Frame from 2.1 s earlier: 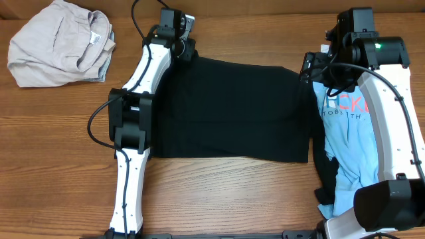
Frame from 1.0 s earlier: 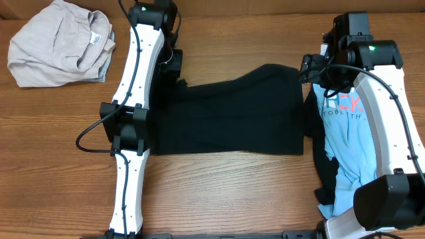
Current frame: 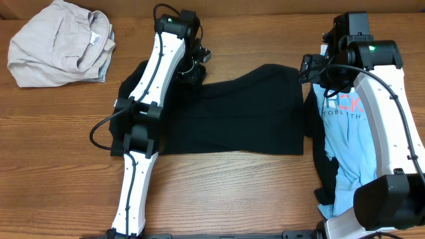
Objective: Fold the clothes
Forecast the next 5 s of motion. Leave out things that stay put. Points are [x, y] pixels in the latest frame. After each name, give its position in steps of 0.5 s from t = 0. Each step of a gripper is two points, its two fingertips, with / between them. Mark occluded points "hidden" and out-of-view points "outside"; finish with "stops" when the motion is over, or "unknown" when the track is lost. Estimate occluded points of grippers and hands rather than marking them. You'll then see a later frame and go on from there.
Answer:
robot's left gripper: [184, 84]/[196, 89] [184, 87]/[184, 87] [185, 91]/[185, 91] [178, 112]/[184, 113] [172, 71]/[190, 74] [174, 76]/[192, 80] [177, 78]/[189, 81] [172, 79]/[186, 83] [176, 81]/[176, 81] [173, 34]/[173, 34] [172, 35]/[172, 35]
robot's right gripper: [300, 76]/[327, 82] [300, 76]/[327, 82] [300, 77]/[327, 83] [299, 73]/[327, 79] [299, 73]/[327, 79] [299, 73]/[327, 79] [299, 73]/[327, 79] [299, 73]/[327, 79] [299, 67]/[327, 73] [293, 53]/[319, 57] [280, 63]/[301, 65]

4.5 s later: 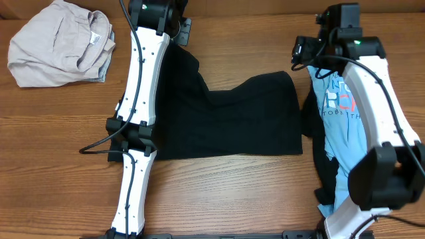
black t-shirt: [202, 114] [202, 114] [203, 114] [205, 113] [212, 108] [214, 107] [212, 116] [207, 124] [205, 125] [205, 125] [194, 125]
light blue printed t-shirt: [350, 135] [350, 135] [350, 135] [350, 135] [350, 135] [350, 135] [350, 135] [350, 135] [350, 135] [350, 135] [341, 135]
crumpled black garment: [347, 141] [347, 141] [347, 141] [347, 141] [347, 141] [347, 141] [347, 141] [347, 141] [347, 141] [347, 141] [339, 141]
robot's left gripper: [173, 34]/[173, 34] [172, 35]/[172, 35] [157, 38]/[157, 38] [156, 41]/[157, 41] [149, 42]/[149, 42] [145, 42]/[145, 42] [137, 84]/[137, 84] [131, 118]/[132, 118] [119, 122]/[151, 120] [110, 99]/[142, 95] [94, 102]/[127, 96]
robot's right gripper: [293, 53]/[319, 57] [280, 63]/[301, 65] [270, 75]/[279, 76] [271, 78]/[271, 78] [284, 66]/[284, 66] [311, 72]/[311, 72] [313, 82]/[313, 82] [311, 110]/[312, 110] [296, 131]/[315, 138] [295, 132]/[312, 137] [282, 131]/[299, 136]

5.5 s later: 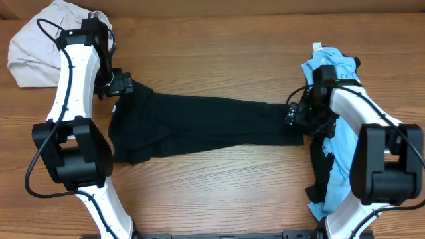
black t-shirt: [198, 123] [200, 122] [202, 121] [202, 121] [209, 121] [229, 120] [209, 121] [209, 121] [209, 121] [210, 122] [201, 117]
light blue printed t-shirt: [345, 134] [357, 131] [363, 129] stops
crumpled black garment: [343, 140] [353, 137] [359, 135] stops
robot's left gripper: [93, 102]/[127, 96] [93, 102]/[127, 96] [93, 101]/[127, 96] [93, 101]/[127, 96] [93, 101]/[127, 95] [94, 100]/[127, 94] [97, 99]/[129, 92] [113, 106]/[144, 101] [137, 114]/[162, 112] [157, 113]/[171, 114] [167, 119]/[168, 119]
robot's right gripper: [289, 123]/[317, 132] [315, 110]/[336, 124] [302, 109]/[324, 120] [284, 116]/[306, 119] [304, 125]/[304, 125] [310, 108]/[310, 108] [228, 113]/[244, 112] [232, 102]/[262, 102] [264, 94]/[294, 98] [267, 94]/[291, 97] [265, 105]/[277, 106]

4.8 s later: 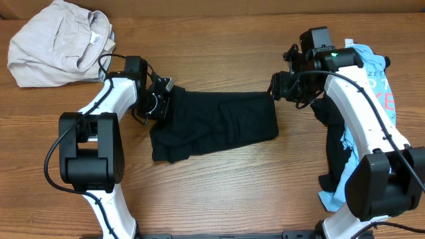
black t-shirt: [211, 122] [186, 110] [188, 106] [207, 108] [212, 107] [212, 106] [212, 105] [206, 100] [185, 87] [139, 64] [82, 37]
robot's left gripper: [171, 116]/[171, 116] [150, 98]/[150, 98] [169, 87]/[170, 87] [215, 92]/[224, 93] [225, 100]/[254, 108] [211, 94]/[239, 107] [222, 110]/[245, 129] [220, 107]/[234, 123] [197, 103]/[197, 103] [151, 39]/[152, 39] [59, 5]/[59, 5]
robot's right gripper: [268, 96]/[285, 98] [261, 116]/[262, 116] [245, 115]/[245, 115] [273, 100]/[273, 100] [286, 99]/[292, 101] [298, 102]/[308, 107] stops

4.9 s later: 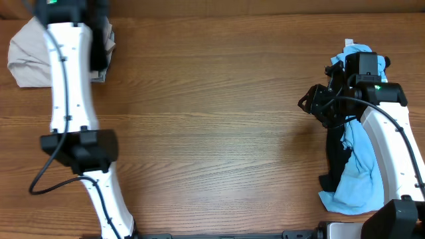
black t-shirt: [84, 38] [74, 34] [64, 31] [58, 28] [68, 26] [71, 25] [71, 25] [72, 25] [72, 26] [74, 27] [77, 27]
robot's left gripper: [83, 14]/[84, 14] outside [28, 20]/[28, 20] [97, 22]/[127, 32] [46, 3]/[85, 6] [47, 34]/[80, 36] [42, 40]/[75, 38] [37, 38]/[62, 36] [53, 37]/[54, 36] [101, 32]/[101, 32] [114, 56]/[122, 57]

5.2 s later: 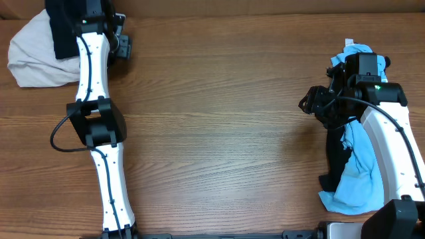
robot's left gripper: [108, 50]/[127, 52] [55, 8]/[92, 10] [56, 10]/[90, 9] outside outside outside outside outside outside outside [68, 8]/[109, 12]
robot's right gripper: [300, 105]/[316, 112] [300, 105]/[316, 112] [300, 99]/[324, 108] [325, 101]/[364, 110] [333, 128]/[376, 135] [334, 94]/[376, 97] [306, 131]/[341, 128] [302, 136]/[334, 133] stops

